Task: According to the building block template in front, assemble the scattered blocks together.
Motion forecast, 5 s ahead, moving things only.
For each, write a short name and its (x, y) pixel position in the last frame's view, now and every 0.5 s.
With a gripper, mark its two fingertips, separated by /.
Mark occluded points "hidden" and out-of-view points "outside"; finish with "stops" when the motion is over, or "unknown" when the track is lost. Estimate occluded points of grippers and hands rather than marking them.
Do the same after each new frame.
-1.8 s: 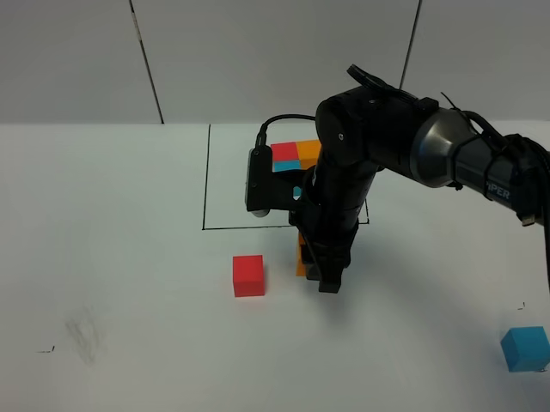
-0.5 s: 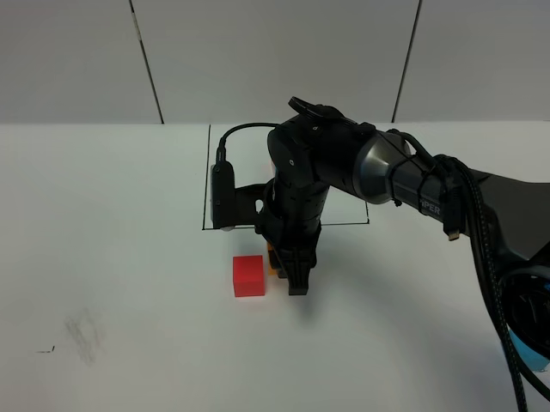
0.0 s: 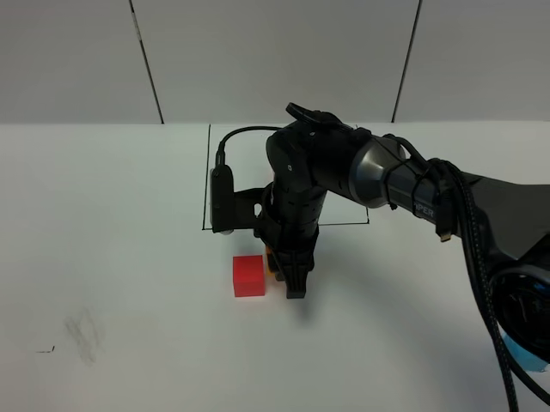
orange cube: (280, 257) (278, 267) stops
black robot gripper: (282, 276)/(280, 244) (279, 285)/(278, 253) (278, 288)/(277, 257) (278, 289)/(277, 257) (275, 295)/(278, 254) (275, 299)/(281, 248) (288, 282)/(288, 241) (300, 264)/(294, 233) (339, 214)/(328, 187) (440, 196)/(427, 167) (529, 244)/(513, 214)

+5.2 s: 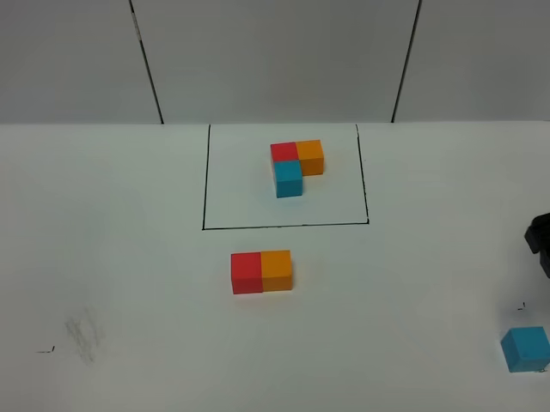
black robot gripper: (548, 270)/(531, 239) (533, 293)/(519, 261) (525, 330)/(517, 302) (516, 328)/(534, 309) (508, 325)/(548, 315) (497, 339)/(548, 330) (496, 350)/(548, 343) (495, 359)/(548, 353) (495, 356)/(548, 351) (497, 357)/(548, 352) (503, 357)/(548, 352)

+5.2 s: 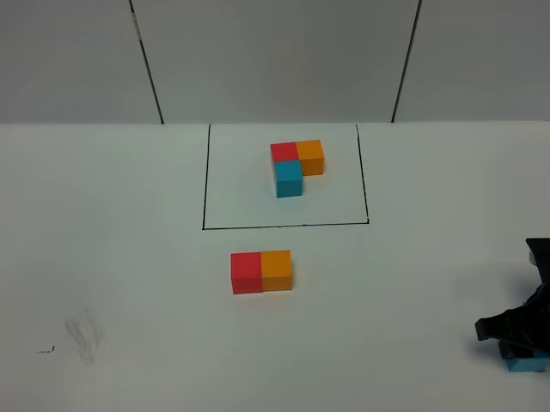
blue cube: (524, 349) (524, 349) (522, 344) (502, 338) (437, 327) (395, 338) (330, 349) (281, 347) (245, 328) (246, 323) (247, 319)
black robot gripper: (506, 356)/(548, 352) (506, 356)/(548, 352) (503, 353)/(545, 348) (482, 347)/(524, 343) (416, 333)/(461, 333) (375, 350)/(418, 343) (311, 366)/(353, 355) (262, 364)/(305, 352) (219, 342)/(266, 329) (222, 335)/(268, 323) (225, 329)/(269, 317)

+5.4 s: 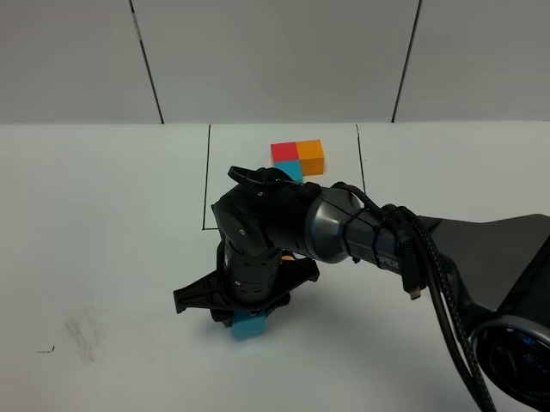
blue cube: (248, 315) (242, 308) (235, 301) (239, 306) (244, 310) (252, 304) (255, 298) (252, 296) (249, 294) (253, 299) (251, 303)
black robot gripper: (227, 324)/(270, 312) (220, 316)/(263, 306) (214, 308)/(257, 300) (219, 314)/(260, 306) (224, 318)/(264, 310) (232, 313)/(271, 303) (236, 308)/(275, 298) (232, 305)/(271, 296) (230, 303)/(269, 294) (234, 308)/(273, 299) (231, 313)/(271, 303)

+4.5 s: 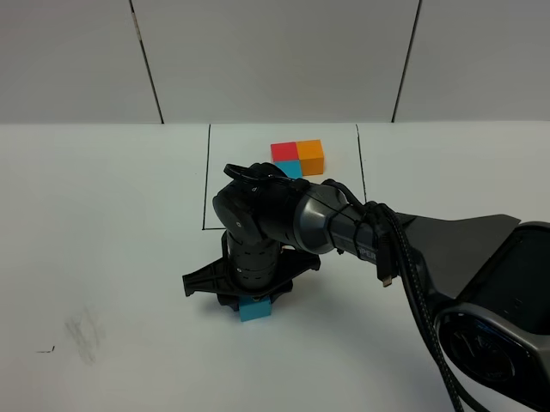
black robot gripper: (235, 308)/(273, 299) (231, 313)/(271, 303) (225, 318)/(277, 304) (228, 327)/(280, 310) (213, 310)/(269, 290) (234, 264)/(291, 242) (253, 246)/(262, 215) (271, 230)/(230, 189) (328, 338)/(317, 301) (365, 339)/(355, 304) (341, 410)/(315, 330)

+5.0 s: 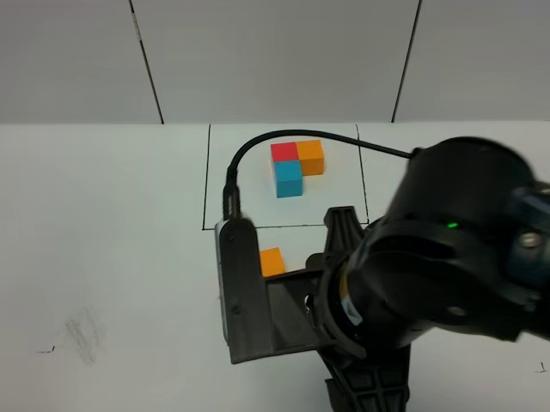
black robot gripper: (341, 410)/(315, 330) (317, 396)/(304, 323) (304, 362)/(289, 293) (295, 381)/(287, 315) (267, 307)/(258, 253) (269, 297)/(259, 245) (255, 287)/(254, 237) (267, 281)/(265, 235) (281, 281)/(276, 237) (294, 287)/(285, 242) (284, 295)/(276, 245)

